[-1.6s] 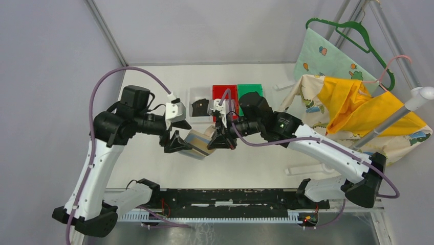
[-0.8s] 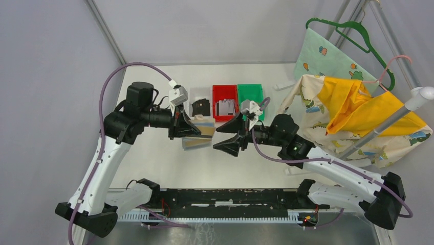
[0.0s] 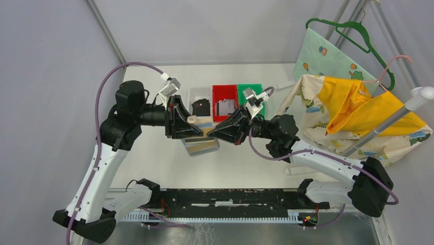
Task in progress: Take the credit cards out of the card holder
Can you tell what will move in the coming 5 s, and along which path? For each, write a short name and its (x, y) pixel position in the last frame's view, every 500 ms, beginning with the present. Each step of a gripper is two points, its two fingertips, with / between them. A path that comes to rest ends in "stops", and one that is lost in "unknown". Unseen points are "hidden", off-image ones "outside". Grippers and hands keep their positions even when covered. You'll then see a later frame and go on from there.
card holder with clear sleeves: (200, 137) (199, 131) (198, 125) (200, 113) (203, 109) (204, 111) (204, 113) (203, 113) (201, 111) (198, 109) (191, 108)
gold credit card with black stripe: (201, 138) (200, 133) (200, 128) (203, 118) (206, 114) (207, 116) (208, 118) (208, 118) (215, 120) (222, 122) (238, 103)
robot's left gripper: (204, 128)/(204, 133) (203, 132)/(202, 135) (203, 126)/(203, 126) (205, 107)/(205, 107) (208, 104)/(208, 104) (208, 107)/(208, 107) (208, 110)/(209, 110) (208, 109)/(208, 109) (207, 110)/(207, 110) (202, 105)/(202, 105) (195, 102)/(195, 102)
robot's right gripper: (207, 132)/(207, 132) (204, 132)/(204, 132) (208, 123)/(210, 115) (216, 117)/(217, 112) (209, 118)/(208, 116) (208, 116)/(207, 116) (209, 118)/(209, 118) (210, 120)/(209, 119) (209, 117)/(209, 117) (222, 126)/(222, 126) (240, 103)/(240, 103)

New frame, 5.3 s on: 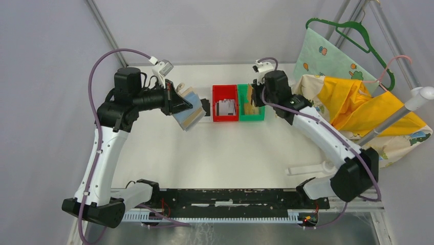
card holder with clear sleeves: (189, 109) (189, 110) (189, 111) (190, 112) (191, 116) (193, 121) (194, 125) stops
gold credit card with black stripe: (251, 97) (252, 108) (251, 108) (248, 108) stops
robot's left gripper: (192, 105)/(192, 105) (192, 106)/(192, 106) (192, 106)/(192, 106) (193, 107)/(193, 107) (196, 113)/(196, 113) (197, 121)/(197, 121) (196, 122)/(196, 122) stops
robot's right gripper: (253, 96)/(253, 96) (257, 97)/(257, 97) (254, 103)/(254, 103) (238, 104)/(251, 98) (222, 104)/(232, 90) (210, 143)/(205, 124) (219, 147)/(217, 132) (218, 145)/(217, 127) (216, 136)/(215, 132) (217, 140)/(215, 130) (220, 144)/(218, 139)

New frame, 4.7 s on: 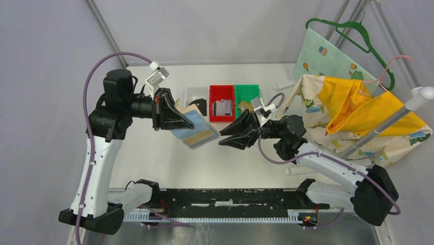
robot's right gripper: (219, 142)/(217, 134) (218, 143)/(218, 140) (216, 139)/(215, 138) (213, 141)/(211, 132) (211, 142)/(209, 129) (218, 150)/(214, 137) (216, 147)/(214, 140) (216, 146)/(214, 140) (212, 134)/(212, 128) (211, 139)/(211, 125) (197, 134)/(197, 119)

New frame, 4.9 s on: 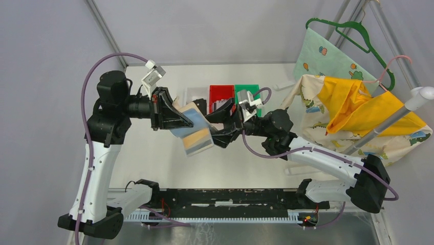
card holder with clear sleeves: (193, 129) (193, 129) (193, 130) (198, 132) (199, 134) (200, 133) (201, 127) (200, 117) (200, 113) stops
robot's left gripper: (194, 123)/(194, 123) (194, 125)/(194, 125) (189, 113)/(191, 119) (191, 113)/(193, 126) (185, 119)/(191, 137) (193, 125)/(194, 134) (195, 128)/(195, 129) (194, 114)/(194, 114) stops
robot's right gripper: (199, 136)/(198, 120) (194, 130)/(193, 126) (194, 130)/(193, 129) (197, 133)/(197, 131) (198, 135)/(198, 134) (200, 135)/(200, 134) (201, 132)/(200, 127) (213, 120)/(215, 111) (204, 127)/(203, 123) (201, 126)/(199, 122) (197, 124)/(197, 123)

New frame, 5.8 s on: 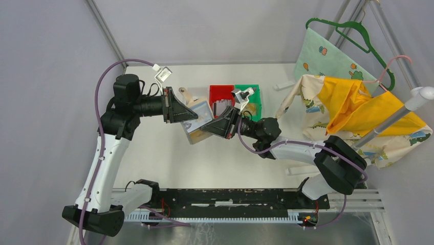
card holder with clear sleeves: (197, 120) (197, 120) (197, 118) (195, 117) (192, 115) (191, 115) (190, 115) (190, 114) (190, 111) (188, 110) (186, 111)
robot's left gripper: (198, 115)/(198, 115) (197, 113)/(197, 113) (194, 110)/(196, 111) (194, 109)/(194, 109) (192, 108)/(192, 108) (191, 108)/(191, 108) (191, 111)/(192, 111) (192, 111)/(192, 111) (192, 108)/(192, 108) (189, 107)/(190, 108) (188, 110)/(190, 111)
robot's right gripper: (201, 127)/(201, 127) (200, 125)/(199, 124) (196, 122)/(196, 122) (199, 124)/(199, 124) (196, 123)/(195, 122) (191, 121)/(190, 120) (188, 120)/(188, 120) (188, 120)/(188, 120) (193, 118)/(191, 117) (191, 114)/(189, 114) (188, 115)/(187, 115)

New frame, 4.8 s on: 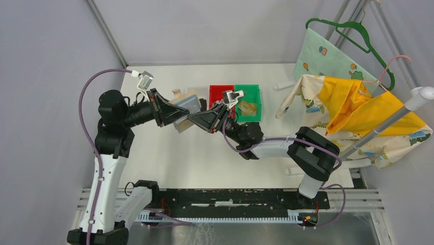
robot's right gripper: (189, 115)/(187, 114) (188, 114)/(188, 114) (190, 115)/(190, 115) (191, 116)/(191, 116) (192, 118)/(191, 117) (191, 117)/(190, 117) (191, 126)/(189, 125) (191, 135)/(188, 132) (201, 144)/(197, 140) (189, 126)/(185, 123) (185, 121)/(183, 119)

